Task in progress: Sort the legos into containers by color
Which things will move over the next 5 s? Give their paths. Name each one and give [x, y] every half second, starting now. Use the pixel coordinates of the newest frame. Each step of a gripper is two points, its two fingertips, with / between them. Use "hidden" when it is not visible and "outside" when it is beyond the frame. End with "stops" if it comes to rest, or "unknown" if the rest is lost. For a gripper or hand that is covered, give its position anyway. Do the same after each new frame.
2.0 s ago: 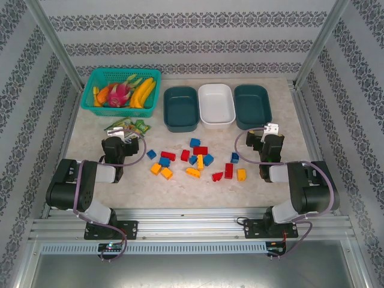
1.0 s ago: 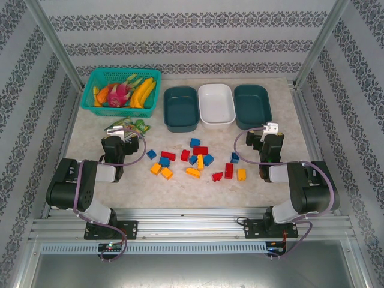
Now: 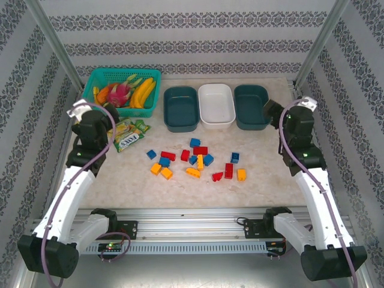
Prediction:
small blue lego brick: [235, 158] [235, 158] [235, 158] [236, 156] [242, 140] [252, 113] [248, 118] stops
robot's left gripper: [85, 120]/[107, 107] [119, 133]/[140, 124] [159, 150]/[178, 147] [164, 150]/[183, 147] [171, 138]/[189, 134] [190, 119]/[207, 113] [196, 114]/[212, 106] [163, 137]/[181, 129] [141, 170]/[157, 162] [146, 171]/[161, 165] [149, 168]/[163, 165]
robot's right gripper: [272, 103]/[292, 115] [246, 143]/[266, 150] [231, 159]/[249, 164] [231, 156]/[240, 159] [242, 134]/[248, 136] [249, 110]/[255, 112] [245, 115]/[254, 119] [233, 104]/[248, 108] [211, 162]/[224, 160] stops

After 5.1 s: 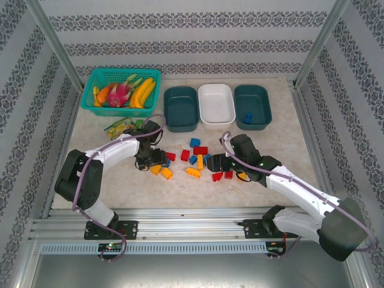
robot's left gripper: [149, 167]/[163, 164] [152, 166]/[162, 166] [148, 168]/[160, 168] [150, 168]/[159, 168] [143, 167]/[157, 167] [143, 173]/[157, 174] [146, 172]/[153, 173] [157, 136]/[164, 136] [180, 115]/[186, 114] [177, 121]/[190, 118] [171, 116]/[187, 112]
robot's right gripper: [208, 162]/[220, 160] [204, 158]/[216, 155] [203, 157]/[214, 155] [202, 158]/[214, 156] [202, 158]/[213, 156] [199, 162]/[210, 159] [198, 159]/[207, 156] [204, 140]/[218, 137] [215, 114]/[235, 117] [224, 124]/[242, 128] [225, 154]/[241, 157]

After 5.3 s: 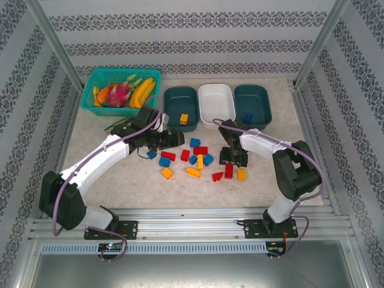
long red lego brick: [229, 171] [228, 170] [225, 157] [221, 116] [216, 113] stops
square yellow lego brick: [167, 173] [167, 173] [167, 173] [167, 173] [167, 173] [167, 173] [167, 173] [167, 173] [167, 173] [166, 174] [167, 161]
robot's left gripper: [167, 145]/[183, 142] [167, 148]/[182, 144] [173, 145]/[187, 140] [181, 115]/[194, 107] [182, 111]/[195, 103] [168, 111]/[182, 101] [154, 140]/[168, 130] [168, 159]/[182, 151] [157, 173]/[170, 164] [162, 178]/[170, 170] [163, 169]/[168, 165]
robot's right gripper: [225, 164]/[238, 165] [223, 168]/[232, 169] [224, 157]/[230, 158] [219, 109]/[225, 110] [213, 107]/[222, 110] [216, 90]/[230, 94] [226, 141]/[239, 141] [236, 162]/[249, 164] [220, 162]/[232, 162] [215, 163]/[226, 162] [214, 158]/[225, 158]

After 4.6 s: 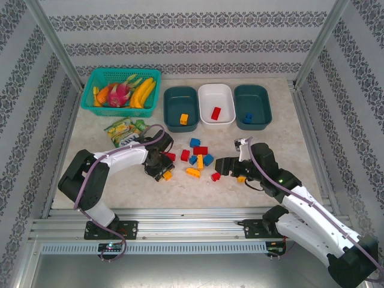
square yellow lego brick: [166, 174] [167, 157] [176, 115] [175, 117] [175, 120] [175, 121] [175, 121] [175, 121] hidden [175, 121] [175, 121]
square blue lego brick: [208, 160] [208, 160] [208, 160] [208, 160] [208, 160] [208, 160] [208, 160] [209, 161] [235, 137] [254, 118] [256, 119]
robot's left gripper: [163, 178]/[170, 172] [164, 159]/[170, 155] [173, 115]/[178, 112] [170, 118]/[178, 116] [169, 115]/[181, 110] [164, 138]/[178, 134] [159, 144]/[173, 140] [159, 144]/[173, 140] [170, 134]/[184, 129] [189, 115]/[202, 109] [190, 115]/[202, 109]
robot's right gripper: [214, 163]/[226, 162] [214, 153]/[225, 152] [207, 129]/[220, 129] [206, 130]/[219, 130] [210, 148]/[222, 149] [208, 157]/[219, 163] [205, 154]/[214, 161] [206, 157]/[212, 162] [230, 138]/[236, 142] [256, 112]/[261, 115] [253, 114]/[263, 118]

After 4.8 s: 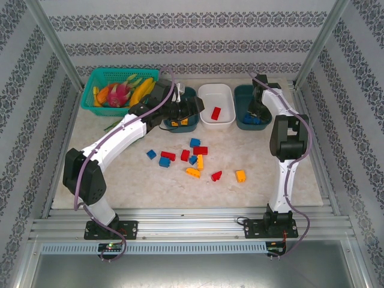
sloped red lego brick: [217, 176] [217, 176] [217, 176] [217, 176] [217, 176] [217, 170] [220, 140] [222, 110] [220, 118] stops
robot's left gripper: [191, 113]/[203, 108] [183, 120]/[196, 114] [160, 135]/[173, 127] [160, 150]/[171, 141] [168, 153]/[180, 146] [171, 154]/[182, 149] [172, 145]/[184, 139] [181, 115]/[191, 107] [182, 115]/[193, 107] [177, 127]/[188, 121] [178, 171]/[188, 164]
robot's right gripper: [255, 117]/[262, 120] [253, 99]/[264, 105] [224, 119]/[236, 119] [212, 157]/[223, 157] [216, 170]/[226, 178] [213, 174]/[220, 180] [218, 145]/[220, 147] [223, 109]/[226, 110] [220, 115]/[228, 117] [219, 103]/[231, 107] [214, 165]/[225, 164]

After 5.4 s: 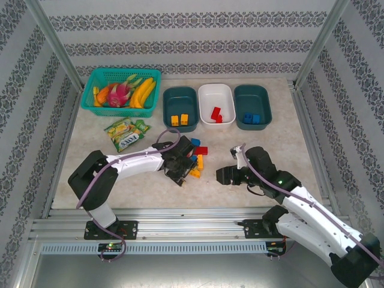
curved yellow lego brick: [193, 173] [193, 173] [189, 171] [188, 149] [190, 119] [190, 121] stops
robot's left gripper: [185, 181]/[193, 170] [187, 177]/[193, 166] [189, 174]/[191, 171] [171, 137]/[173, 134] [189, 113]/[192, 112] [186, 121]/[194, 118] [178, 113]/[191, 108] [160, 149]/[174, 145] [154, 151]/[169, 147] [154, 151]/[169, 147] [160, 148]/[174, 144]
robot's right gripper: [216, 174]/[226, 171] [217, 174]/[227, 171] [216, 174]/[227, 172] [214, 154]/[225, 151] [217, 124]/[229, 126] [218, 123]/[230, 126] [213, 132]/[225, 136] [211, 143]/[219, 154] [206, 144]/[208, 156] [203, 147]/[203, 154] [218, 138]/[219, 145]

